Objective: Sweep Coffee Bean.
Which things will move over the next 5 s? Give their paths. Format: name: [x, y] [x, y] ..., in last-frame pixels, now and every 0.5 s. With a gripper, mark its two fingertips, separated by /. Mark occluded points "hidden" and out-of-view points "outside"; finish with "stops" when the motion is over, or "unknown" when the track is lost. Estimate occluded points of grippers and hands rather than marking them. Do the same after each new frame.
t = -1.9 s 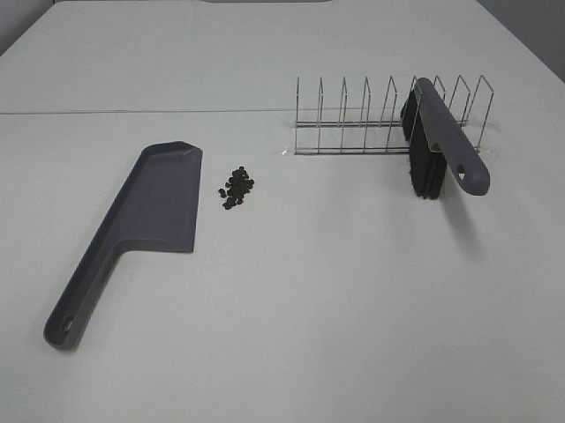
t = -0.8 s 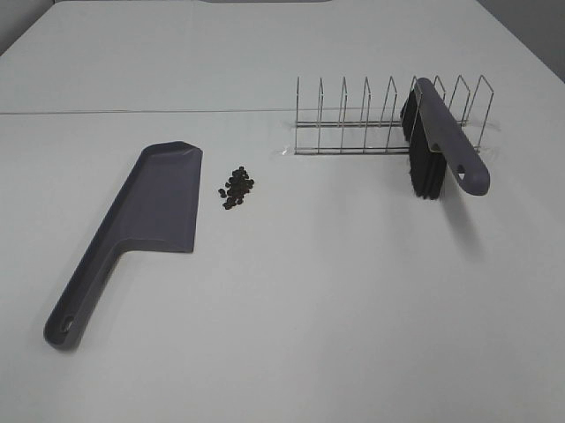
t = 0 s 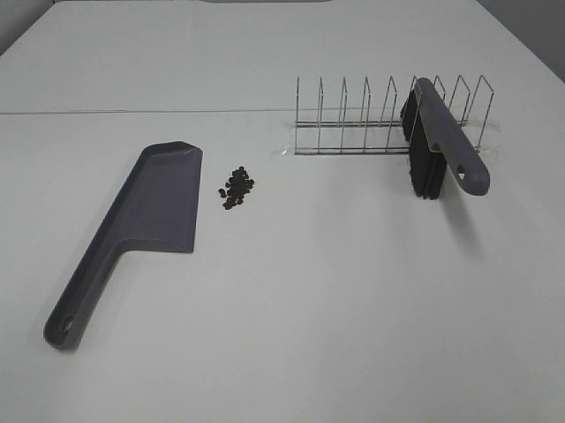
left gripper: outside outside outside outside outside outside outside [10, 220]/[63, 225] [40, 253]/[98, 257] [59, 263]/[109, 267] [74, 264]/[112, 269]

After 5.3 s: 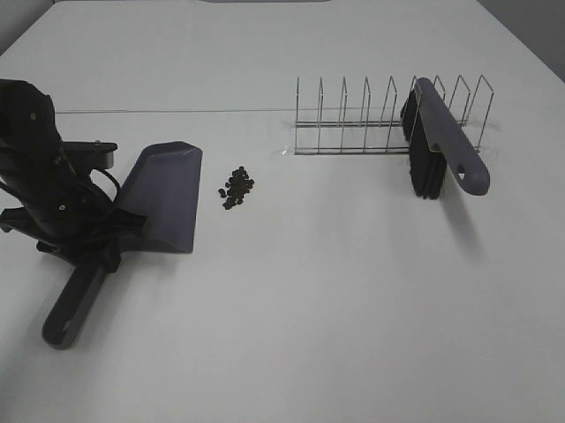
dark grey dustpan: [135, 227] [128, 221] [111, 144] stops
grey hand brush with black bristles: [439, 141] [439, 141] [439, 141] [439, 141] [439, 141] [439, 141] [439, 141] [439, 141] [439, 141] [444, 139] [453, 116]
left gripper: [81, 265]/[113, 271] [77, 261]/[110, 266] [56, 189]/[91, 195] stops
right gripper: outside outside outside outside outside outside [475, 51]/[526, 56] [433, 87]/[480, 87] [417, 130]/[459, 131] [423, 137]/[449, 135] [431, 116]/[458, 114]

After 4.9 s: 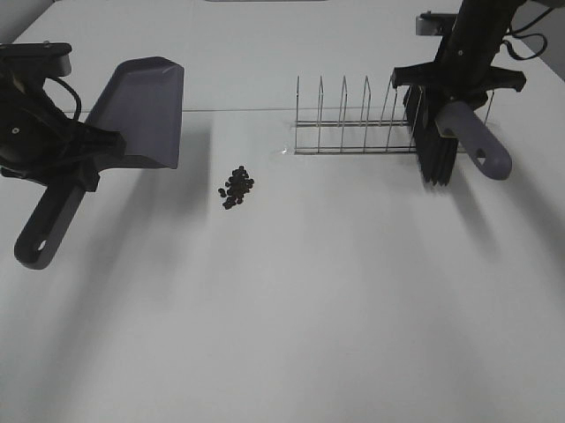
dark grey dustpan: [113, 143] [113, 143] [118, 177] [123, 219] [148, 241] stops
grey hand brush with black bristles: [449, 126] [479, 53] [447, 97] [403, 157] [385, 191] [344, 199] [281, 200] [282, 167] [309, 122] [336, 77] [434, 66]
pile of coffee beans: [237, 188] [237, 188] [237, 188] [237, 188] [237, 188] [237, 188] [229, 192] [207, 200] [181, 208] [154, 216] [150, 215]
left gripper: [58, 186]/[93, 191] [58, 186]/[93, 191] [63, 216]/[97, 221] [69, 253]/[101, 259] [94, 278]/[125, 286] [96, 278]/[128, 286] stops
right gripper: [427, 126]/[454, 124] [454, 52]/[483, 50] [418, 94]/[447, 91] [371, 153]/[399, 149] [355, 189]/[381, 183] [314, 200]/[337, 191] [245, 203]/[268, 191] [245, 169]/[270, 157] [273, 121]/[300, 111] [300, 74]/[330, 65] [393, 69]/[426, 61]

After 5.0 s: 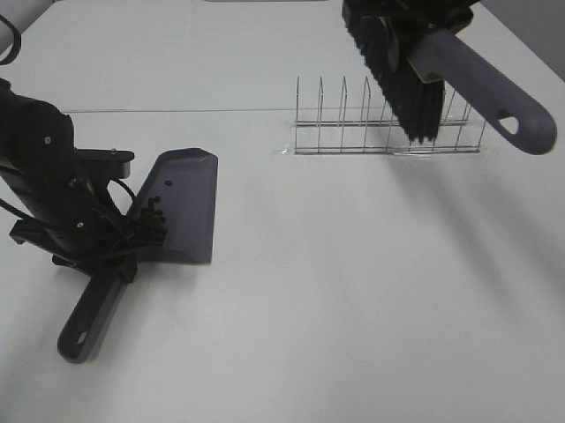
dark grey dustpan: [150, 238] [153, 190] [153, 191] [154, 188] [156, 184] [156, 182] [156, 183] [156, 183] [160, 186] [190, 200] [199, 213]
grey hand brush with black bristles: [434, 66] [511, 148] [494, 164] [479, 156] [464, 149] [450, 137] [446, 140] [442, 142] stops
pile of coffee beans: [150, 215] [153, 170] [153, 171] [155, 167] [157, 164] [158, 163] [159, 164] [159, 165] [163, 167] [192, 180] [200, 197]
left gripper: [97, 275]/[130, 282] [100, 232]/[134, 238] [100, 232]/[134, 238] [101, 227]/[136, 234] [103, 223]/[137, 229] [103, 221]/[138, 227] [103, 221]/[138, 227] [103, 221]/[138, 227] [108, 223]/[142, 229] [140, 236]/[173, 242] [132, 236]/[172, 243]
right gripper: [393, 69]/[426, 61] [484, 152]/[515, 146] [467, 167]/[497, 162] [453, 159]/[482, 155] [440, 151]/[467, 148] [429, 142]/[454, 139] [426, 144]/[452, 141] [419, 132]/[456, 131] [416, 100]/[478, 100] [399, 96]/[463, 90] [452, 149]/[496, 146]

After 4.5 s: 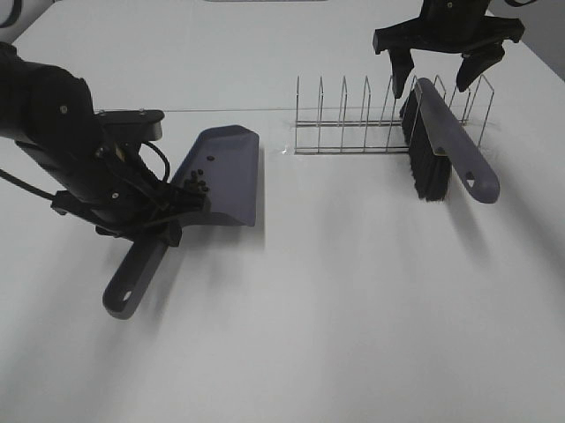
dark grey dustpan: [192, 204] [199, 214] [206, 224] [212, 233] stops
pile of coffee beans: [194, 184] [201, 197] [207, 211] [212, 221] stops
left gripper: [142, 240]/[175, 246] [131, 236]/[172, 242] [119, 233]/[170, 239] [110, 230]/[168, 236] outside outside outside outside outside outside outside
right gripper: [397, 98]/[461, 92] [456, 153]/[498, 150] [514, 207]/[535, 209] [561, 251]/[563, 256] outside outside outside outside outside outside outside

